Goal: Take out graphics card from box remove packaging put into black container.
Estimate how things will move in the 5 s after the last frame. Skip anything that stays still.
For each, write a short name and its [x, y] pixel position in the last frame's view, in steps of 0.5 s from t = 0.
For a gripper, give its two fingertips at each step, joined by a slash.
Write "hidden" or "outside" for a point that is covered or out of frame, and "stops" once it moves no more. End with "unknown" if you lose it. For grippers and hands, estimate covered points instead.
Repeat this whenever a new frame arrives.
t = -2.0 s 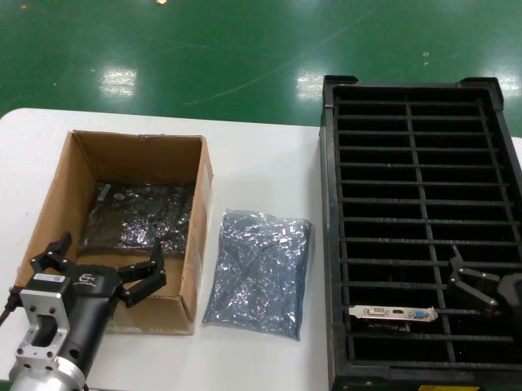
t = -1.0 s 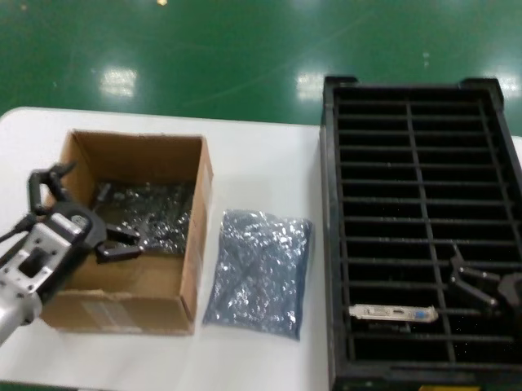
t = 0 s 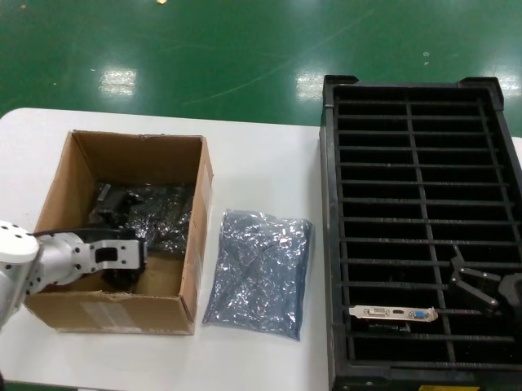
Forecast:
graphics card: [135, 218] [135, 218] [135, 214] [136, 211] [135, 205] [127, 151] [147, 159] [171, 192] [177, 202] stops
translucent anti-static bag: [139, 219] [139, 218] [139, 214] [141, 211] [142, 204] [143, 145] [170, 153] [196, 188] [201, 198] stops
robot's left gripper: [137, 204]/[141, 266] [142, 204]/[145, 249] [143, 208]/[145, 234] [144, 212]/[145, 219] [139, 197]/[140, 201] [116, 136]/[117, 140] [126, 126]/[127, 131] [161, 182]/[162, 187] stops
robot's right gripper: [458, 248]/outside [458, 248]/outside [458, 248]/outside [458, 248]/outside [458, 248]/outside [458, 248]/outside [458, 248]/outside [458, 248]/outside [445, 218]/outside [328, 171]/[413, 131] [273, 220]/[330, 161]

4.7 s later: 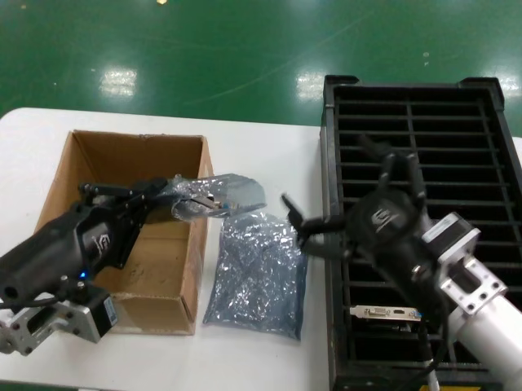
graphics card: [177, 203] [177, 203] [177, 203] [178, 204] [179, 205] [181, 207] [181, 210] [182, 210] [184, 206] [188, 206] [197, 205]
translucent anti-static bag: [201, 198] [201, 198] [201, 198] [201, 200] [201, 203] [200, 206] [197, 210] [197, 211] [198, 209] [198, 204] [204, 191]
robot's right gripper: [287, 199]/[362, 144] [273, 216]/[319, 163] [255, 209]/[272, 181] [251, 199]/[255, 191] [226, 204]/[228, 200] [215, 210]/[216, 205] [210, 228]/[212, 219] [194, 225]/[202, 194] [191, 212]/[199, 189] [193, 210]/[197, 199] [203, 209]/[207, 198]

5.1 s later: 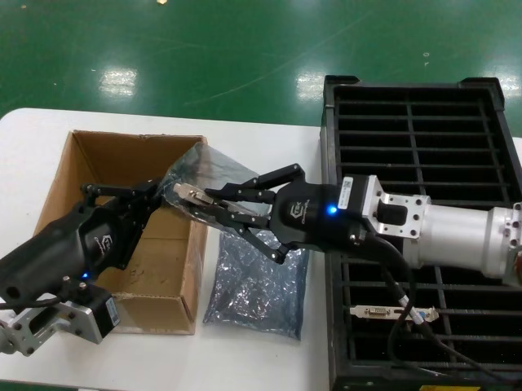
graphics card: [200, 205] [202, 207] [210, 210] [219, 210] [220, 220] [215, 224] [214, 221] [219, 226] [227, 228] [299, 233] [371, 239]
translucent anti-static bag: [206, 191] [208, 192] [203, 203] [206, 211] [208, 223] [213, 222] [218, 216] [216, 220] [211, 218] [213, 230] [215, 241]
robot's right gripper: [207, 209]/[211, 199] [210, 211]/[214, 200] [214, 209]/[217, 196] [222, 213]/[226, 200] [225, 225]/[229, 210] [219, 229]/[223, 216] [226, 217]/[230, 204] [225, 239]/[228, 225] [233, 234]/[237, 219] [280, 238]/[286, 222] [368, 237]/[375, 219]

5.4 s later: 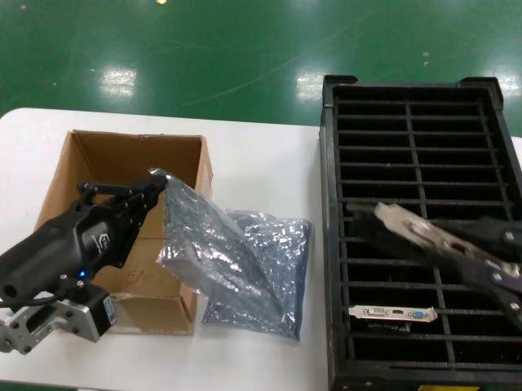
graphics card: [428, 243] [404, 303] [391, 297] [387, 270] [392, 269] [398, 280] [398, 285] [399, 279] [402, 279] [405, 279] [405, 282]
robot's right gripper: [442, 250]/[448, 233] [409, 329]/[411, 314] [382, 300]/[382, 286] [386, 264]/[386, 252] [393, 261]/[394, 250] [406, 283]/[407, 271] [402, 279]/[402, 268] [404, 272]/[404, 261] [409, 261]/[409, 251] [419, 266]/[419, 256] [422, 275]/[421, 264]

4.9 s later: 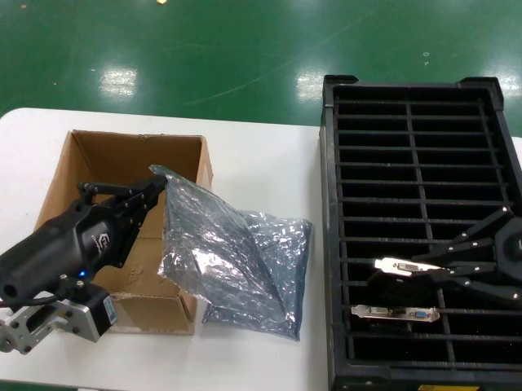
graphics card: [405, 282] [403, 283] [398, 279] [394, 271] [392, 270] [391, 281] [391, 291] stops
translucent anti-static bag: [218, 250] [218, 250] [218, 250] [218, 250] [218, 250] [218, 250] [218, 250] [218, 250] [226, 245] [265, 228] [275, 246]
robot's left gripper: [161, 182]/[162, 187] [161, 182]/[162, 187] [161, 182]/[162, 187] [161, 182]/[162, 187] [161, 182]/[162, 187] [161, 182]/[162, 187] [161, 182]/[162, 187] [161, 182]/[162, 187] [164, 180]/[166, 185] [204, 181]/[206, 186] [213, 282]/[216, 285]
robot's right gripper: [422, 274]/[422, 264] [417, 276]/[417, 266] [411, 271]/[411, 261] [406, 252]/[406, 242] [409, 254]/[409, 245] [403, 272]/[403, 262] [399, 249]/[402, 225] [442, 138]/[487, 110] [499, 140]/outside [496, 143]/outside [496, 143]/outside

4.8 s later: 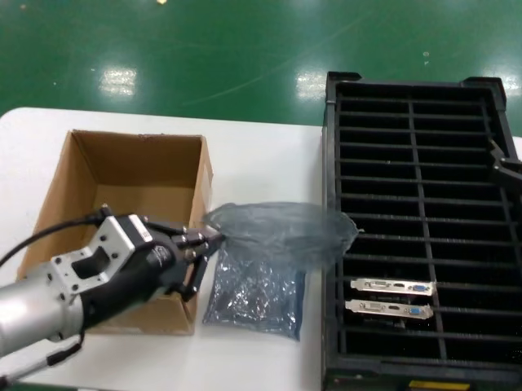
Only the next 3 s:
graphics card: [391, 291] [391, 291] [383, 283] [383, 288] stops
translucent anti-static bag: [283, 235] [263, 261] [255, 282] stops
robot's left gripper: [217, 234]/[220, 238] [210, 306]/[213, 308] [203, 267]/[211, 271] [192, 153]/[224, 168] [142, 89]/[204, 122] [149, 94]/[230, 138] [142, 112]/[228, 151]
robot's right gripper: [496, 143]/outside [496, 143]/outside [496, 143]/outside [496, 143]/outside [494, 148]/outside [488, 162]/outside [481, 181]/outside

